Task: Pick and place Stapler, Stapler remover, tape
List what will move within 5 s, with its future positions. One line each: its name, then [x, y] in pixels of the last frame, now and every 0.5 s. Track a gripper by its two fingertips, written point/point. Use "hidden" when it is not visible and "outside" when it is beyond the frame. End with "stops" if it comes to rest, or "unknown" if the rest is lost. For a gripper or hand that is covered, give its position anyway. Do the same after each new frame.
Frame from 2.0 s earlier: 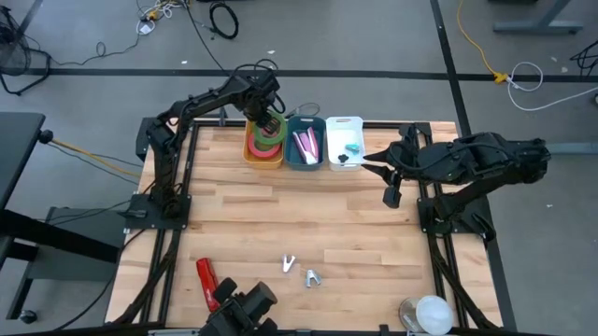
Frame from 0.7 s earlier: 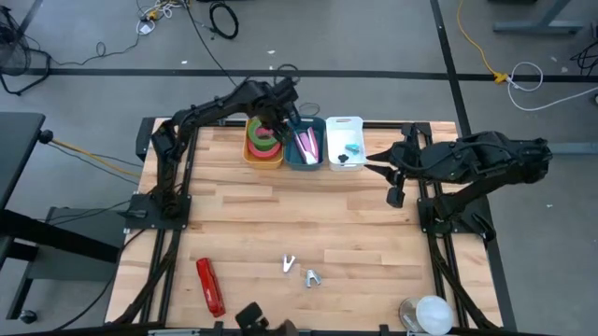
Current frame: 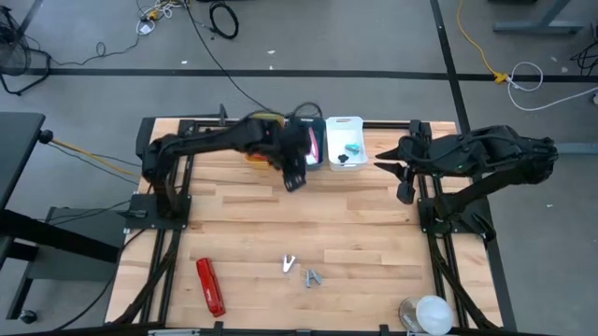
red stapler: [210, 287] [210, 287] [210, 287] [210, 287] [210, 287] [210, 287] [210, 287] [210, 287] [210, 287] [228, 268] [250, 243]
robot's left gripper: [293, 163]/[298, 174] [294, 197]/[300, 208] [287, 229]/[286, 242] [252, 269]/[244, 283] [225, 301]/[211, 313] [219, 296]/[198, 312] [216, 282]/[198, 296] [216, 285]/[198, 298] [212, 288]/[203, 295] [216, 285]/[208, 292] [240, 253]/[235, 263]

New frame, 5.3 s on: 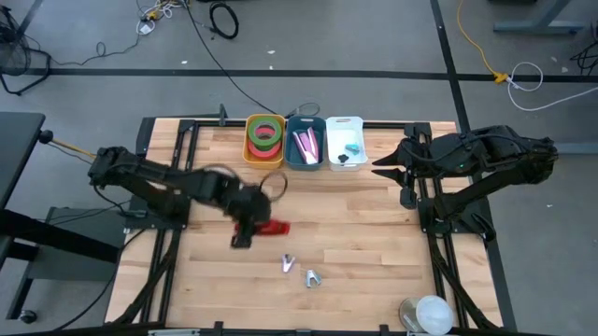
red stapler: [263, 228] [283, 181] [300, 142] [303, 138] [307, 134] [310, 133] [311, 135] [310, 138] [306, 144] stops
robot's left gripper: [261, 222]/[259, 232] [289, 160]/[292, 166] [302, 137]/[307, 139] [310, 127]/[315, 125] [306, 128]/[311, 126] [304, 130]/[310, 127] [302, 131]/[312, 128] [305, 119]/[314, 118] [305, 119]/[314, 117] [298, 126]/[308, 124] [298, 132]/[308, 132]

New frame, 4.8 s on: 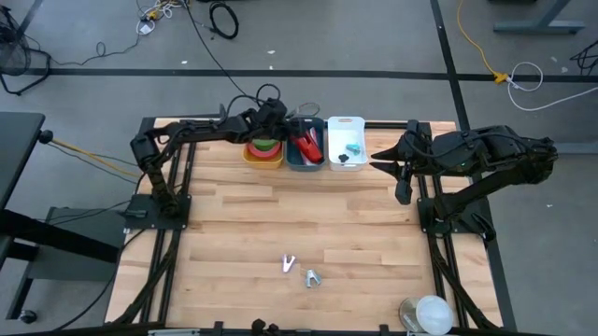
robot's left gripper: [295, 131]/[306, 131] [306, 137]/[315, 141] [306, 153]/[312, 163] [300, 192]/[305, 205] [288, 227]/[293, 240] [282, 243]/[289, 255] [278, 253]/[289, 262] [279, 258]/[290, 263] [279, 257]/[289, 262] stops

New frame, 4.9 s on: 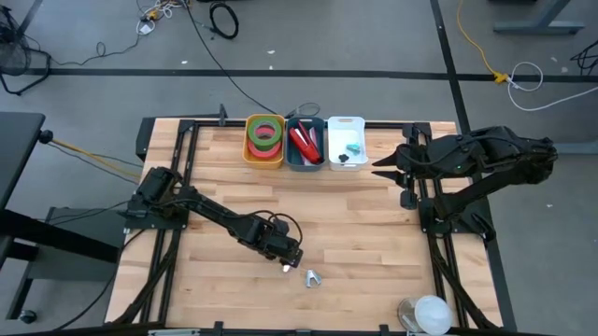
purple staple remover: [288, 263] [288, 263] [288, 263] [289, 262] [291, 261] [292, 260] [317, 225] [327, 185] [331, 169] [334, 154] [336, 144]
robot's left gripper: [279, 253]/[288, 257] [278, 256]/[287, 260] [280, 256]/[287, 259] [283, 258]/[285, 258] [284, 258]/[284, 258] [291, 255]/[291, 255] [312, 219]/[312, 219] [322, 180]/[322, 180] [329, 157]/[329, 157] [331, 137]/[331, 137] [330, 137]/[330, 137]
robot's right gripper: [372, 172]/[373, 165] [372, 172]/[373, 165] [372, 172]/[373, 165] [372, 172]/[373, 166] [372, 172]/[373, 166] [372, 172]/[373, 165] [371, 171]/[372, 165] [369, 170]/[370, 163] [365, 168]/[366, 161] [360, 157]/[362, 149] [340, 161]/[344, 143]

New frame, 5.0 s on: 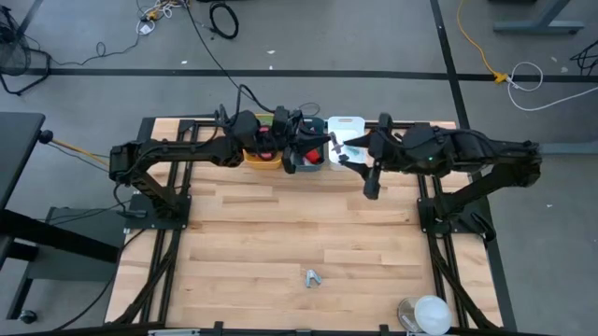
purple staple remover: [336, 144] [336, 144] [336, 144] [336, 143] [336, 141] [339, 136] [346, 128] [346, 127] [345, 129] [344, 133] hidden
robot's left gripper: [330, 137]/[330, 137] [329, 137]/[329, 137] [329, 137]/[329, 137] [329, 137]/[329, 137] [330, 136]/[329, 138] [330, 132]/[330, 141] [330, 134]/[330, 142] [330, 136]/[329, 144] [315, 130]/[315, 133] [294, 119]/[295, 119] [293, 120]/[293, 120]
robot's right gripper: [340, 161]/[344, 143] [338, 153]/[343, 138] [339, 148]/[341, 140] [340, 145]/[340, 143] [339, 146]/[339, 146] [342, 141]/[342, 141] [351, 131]/[351, 131] [347, 131]/[347, 131] [347, 129]/[347, 129] [344, 134]/[344, 134] [340, 136]/[340, 136]

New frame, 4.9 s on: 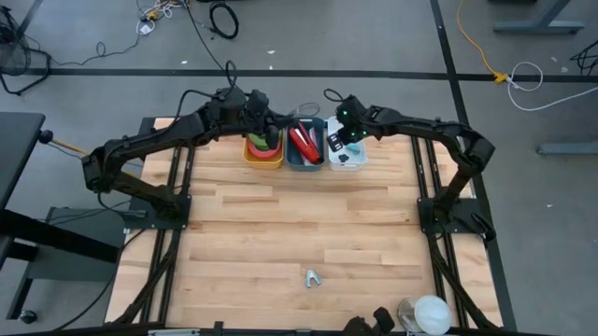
robot's left gripper: [293, 120]/[293, 120] [292, 120]/[293, 120] [293, 121]/[293, 121] [300, 140]/[300, 140] [305, 174]/[305, 175] [304, 217]/[304, 217] [304, 267]/[304, 268] [308, 274]/[302, 281] [314, 265]/[302, 280] [312, 278]/[298, 288] [313, 277]/[300, 285]
robot's right gripper: [339, 137]/[340, 137] [340, 137]/[343, 135] [336, 136]/[345, 131] [343, 136]/[349, 129] [347, 152]/[351, 144] [354, 167]/[355, 157] [355, 178]/[356, 167] [356, 188]/[356, 177] [357, 193]/[357, 182] stops

